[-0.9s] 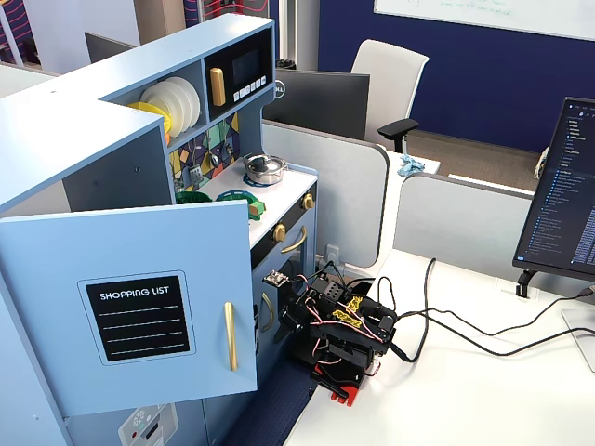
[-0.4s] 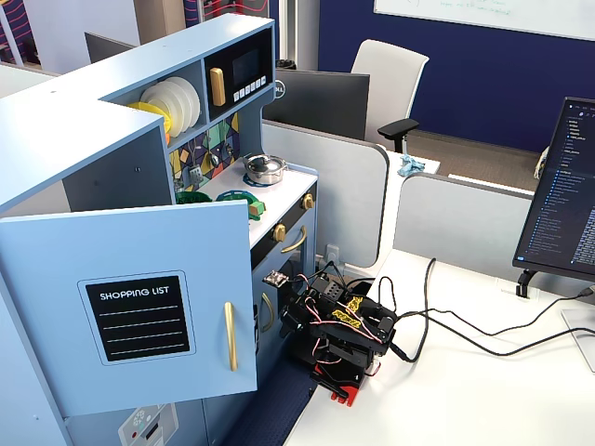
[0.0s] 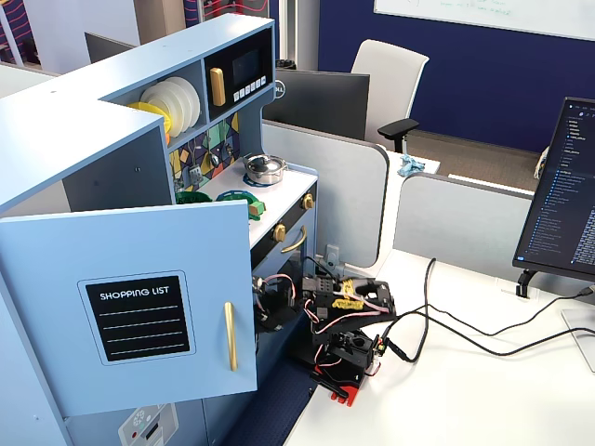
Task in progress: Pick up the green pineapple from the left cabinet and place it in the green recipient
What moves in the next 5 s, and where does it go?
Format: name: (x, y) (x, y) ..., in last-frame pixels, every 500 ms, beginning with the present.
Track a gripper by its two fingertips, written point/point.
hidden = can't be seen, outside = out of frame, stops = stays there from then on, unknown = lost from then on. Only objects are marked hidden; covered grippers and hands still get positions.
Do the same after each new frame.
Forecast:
green toy pineapple: hidden hidden hidden hidden hidden hidden hidden hidden (217, 205) (213, 171) (192, 186)
black robot gripper: (241, 332)/(244, 327) (215, 313)/(218, 303) (194, 307)/(195, 292) (179, 317)/(178, 296) (166, 323)/(162, 300) (155, 322)/(153, 301) (148, 319)/(147, 301) (184, 294)/(188, 276) (203, 214)/(224, 203) (198, 177)/(223, 169) (177, 195)/(196, 184)

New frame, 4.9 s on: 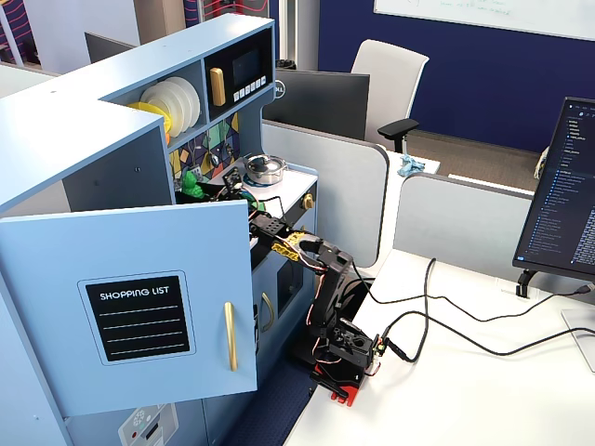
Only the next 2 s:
black robot gripper: (178, 194)/(198, 183) (176, 198)/(190, 187) (216, 226)/(224, 217) (248, 290)/(255, 284) (274, 341)/(279, 337)

